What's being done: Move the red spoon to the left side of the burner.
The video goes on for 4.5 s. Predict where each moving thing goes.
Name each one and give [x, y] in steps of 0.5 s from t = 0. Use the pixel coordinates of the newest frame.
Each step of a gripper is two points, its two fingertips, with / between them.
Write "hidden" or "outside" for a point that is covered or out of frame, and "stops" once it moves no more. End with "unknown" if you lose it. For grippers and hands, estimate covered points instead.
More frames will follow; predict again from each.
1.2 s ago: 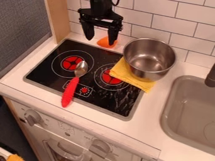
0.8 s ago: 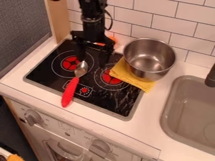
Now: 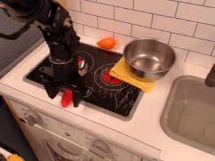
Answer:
red-handled spoon: [74, 83] [74, 83] [73, 83] [72, 83] [63, 61] [51, 56] [44, 65] [44, 67] stops
black robot gripper: [52, 98]/[76, 107] [47, 101]/[71, 109] [50, 103]/[68, 109] [54, 104]/[66, 109] [45, 82]/[56, 85] [32, 75]/[42, 78] [23, 81]/[33, 85] [23, 79]/[37, 84] [26, 71]/[43, 79] [29, 64]/[48, 73]

